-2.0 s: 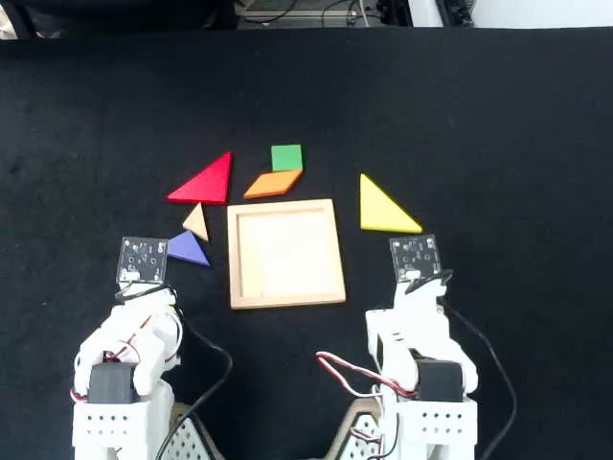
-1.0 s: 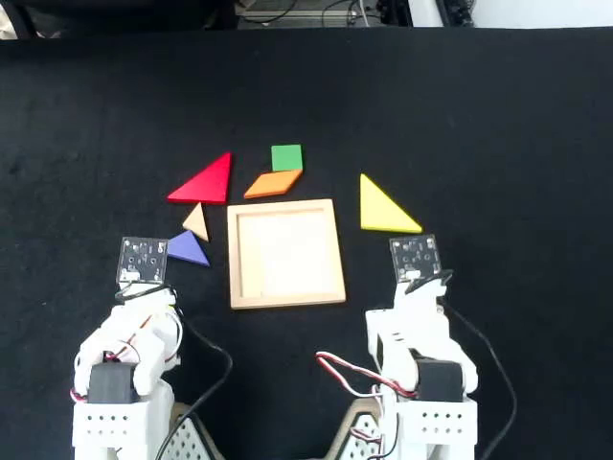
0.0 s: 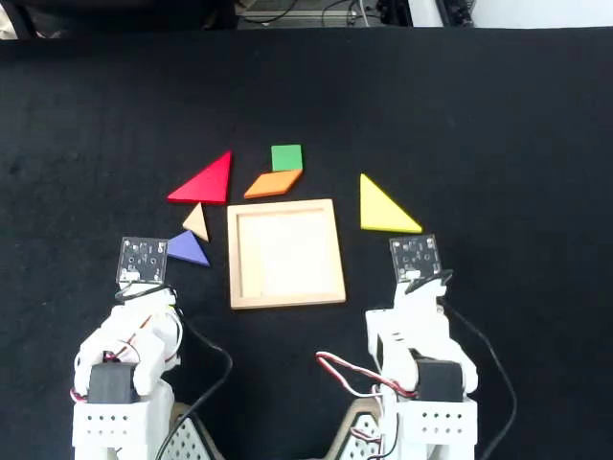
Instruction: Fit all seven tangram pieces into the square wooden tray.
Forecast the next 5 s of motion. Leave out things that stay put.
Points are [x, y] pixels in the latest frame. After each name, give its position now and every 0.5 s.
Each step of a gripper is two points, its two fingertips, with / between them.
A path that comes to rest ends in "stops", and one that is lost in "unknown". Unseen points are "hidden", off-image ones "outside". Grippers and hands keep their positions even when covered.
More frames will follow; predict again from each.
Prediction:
left gripper: [144, 324]/[149, 324] [156, 323]/[161, 324] [168, 323]/[173, 324] [92, 231]/[98, 231] [93, 210]/[99, 211] [134, 206]/[149, 199] [169, 189]/[193, 210] [192, 178]/[220, 214] [196, 173]/[223, 209] [198, 173]/[226, 208] [198, 172]/[228, 206]
right gripper: [406, 321]/[412, 320] [406, 321]/[412, 320] [406, 321]/[412, 320] [419, 203]/[425, 203] [410, 205]/[421, 202] [384, 195]/[421, 189] [382, 217]/[422, 209] [381, 231]/[422, 221] stops

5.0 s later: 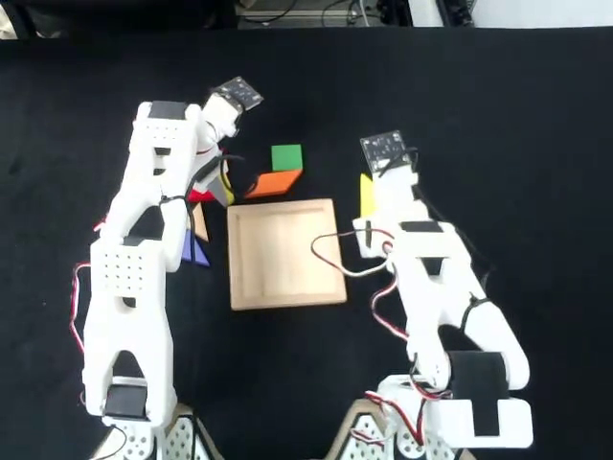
large red triangle: [207, 182] [208, 182] [209, 181] [209, 177] [222, 170] [254, 220] [264, 225] [274, 229] [277, 235] [271, 244] [266, 251]
left gripper: [198, 172]/[228, 206] [200, 172]/[229, 205] [201, 172]/[230, 203] [201, 168]/[229, 198] [214, 160]/[244, 192] [246, 212]/[276, 246] [256, 216]/[288, 248] [266, 220]/[301, 249] [269, 226]/[307, 248] [260, 235]/[302, 245] [256, 239]/[302, 240]
right gripper: [380, 232]/[421, 221] [380, 232]/[421, 221] [380, 232]/[421, 221] [380, 230]/[421, 219] [385, 230]/[426, 221] [405, 231]/[448, 228] [421, 233]/[463, 234] [437, 234]/[479, 240] [446, 235]/[488, 243] stops

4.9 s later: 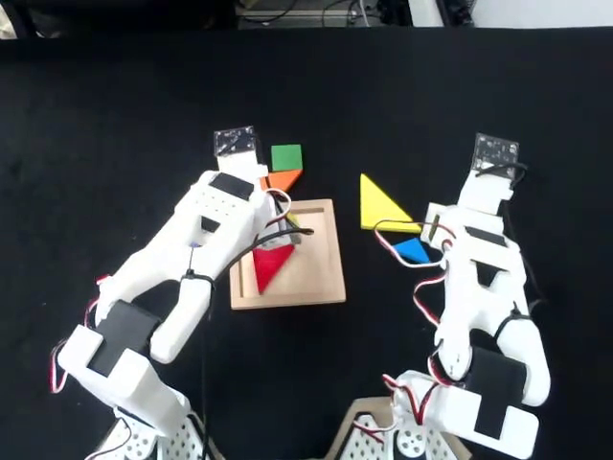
large red triangle: [266, 251] [266, 251] [266, 251] [250, 254] stops
left gripper: [253, 241]/[299, 242] [268, 231]/[314, 232] [273, 246]/[317, 246] [271, 243]/[312, 244] [261, 216]/[304, 219] [194, 191]/[238, 189] [163, 228]/[204, 218] [131, 266]/[170, 247] [125, 271]/[163, 251] stops
right gripper: [443, 234]/[485, 242] [443, 234]/[485, 242] [443, 234]/[485, 242] [443, 234]/[485, 242] [443, 234]/[485, 242] [435, 233]/[477, 240] [403, 231]/[440, 221] [371, 229]/[404, 202] [364, 232]/[395, 201] [365, 235]/[395, 202] [372, 235]/[400, 203]

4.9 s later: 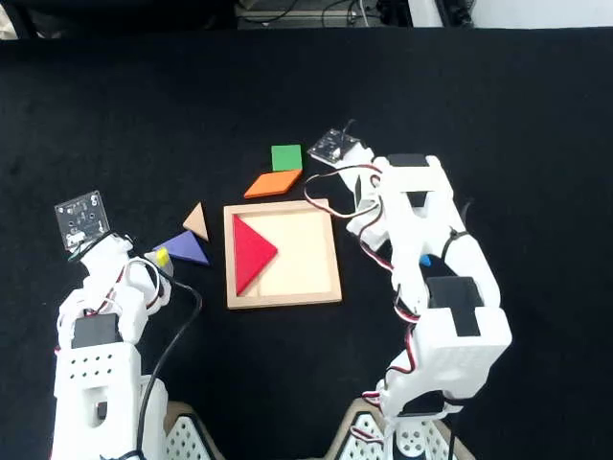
large yellow triangle: hidden hidden hidden hidden hidden hidden hidden hidden [323, 245] [288, 276] [282, 282]
right gripper: [373, 235]/[400, 203] [370, 234]/[398, 203] [368, 233]/[396, 202] [366, 234]/[393, 203] [365, 239]/[392, 208] [365, 244]/[390, 212] [360, 247]/[382, 213] [348, 247]/[364, 210] [324, 261]/[330, 223] [290, 291]/[290, 251] [283, 297]/[283, 256]

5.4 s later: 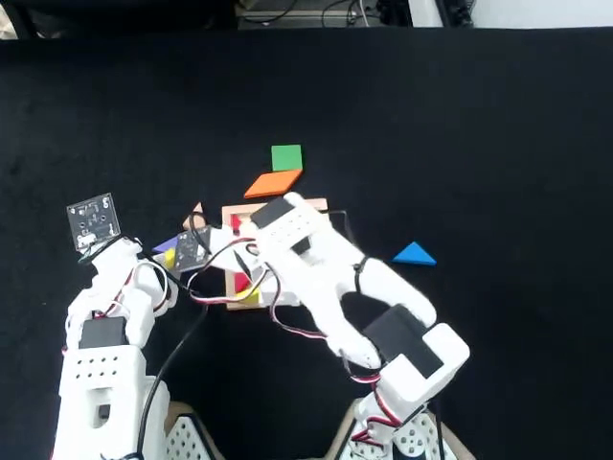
orange parallelogram: [274, 183] [274, 183] [274, 183] [274, 183] [274, 183] [274, 183] [274, 183] [274, 183] [271, 178] [267, 171] [266, 167]
left gripper: [133, 269]/[172, 249] [133, 269]/[172, 249] [133, 269]/[172, 249] [133, 269]/[172, 249] [133, 269]/[172, 249] [133, 269]/[172, 249] [140, 268]/[180, 249] [146, 270]/[187, 253] stops
right gripper: [278, 302]/[277, 260] [276, 301]/[275, 259] [277, 296]/[278, 249] [272, 279]/[275, 232] [286, 252]/[296, 212] [294, 232]/[309, 194] [312, 207]/[336, 175] [312, 202]/[339, 171] [293, 198]/[311, 162] [271, 190]/[279, 148] [271, 198]/[275, 153]

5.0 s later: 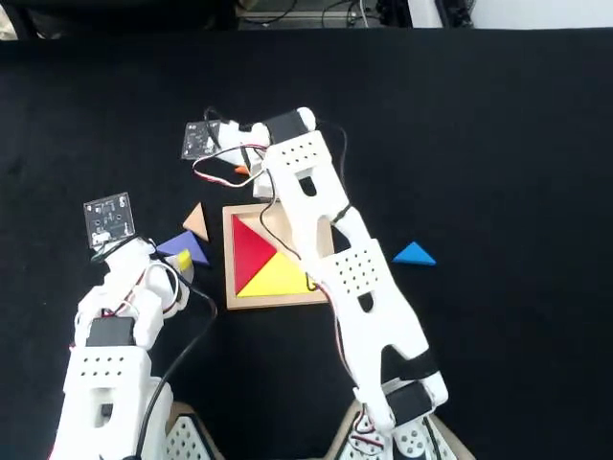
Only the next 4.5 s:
orange parallelogram: [266, 167] hidden [269, 154] [269, 154] [269, 154] [269, 154] [269, 154] [275, 161] [279, 165] [279, 166]
left gripper: [147, 268]/[188, 250] [147, 268]/[188, 250] [147, 268]/[188, 250] [145, 258]/[186, 240] [143, 247]/[183, 230] [172, 190]/[212, 179] [209, 122]/[249, 118] [216, 152]/[256, 151] [194, 173]/[235, 172] [129, 179]/[170, 174]
right gripper: [271, 198]/[275, 153] [275, 196]/[277, 151] [263, 166]/[277, 126] [296, 148]/[316, 113] [329, 130]/[355, 100] [353, 163]/[381, 134] [374, 208]/[403, 179] [374, 211]/[403, 182] [366, 197]/[394, 170] [346, 159]/[374, 134]

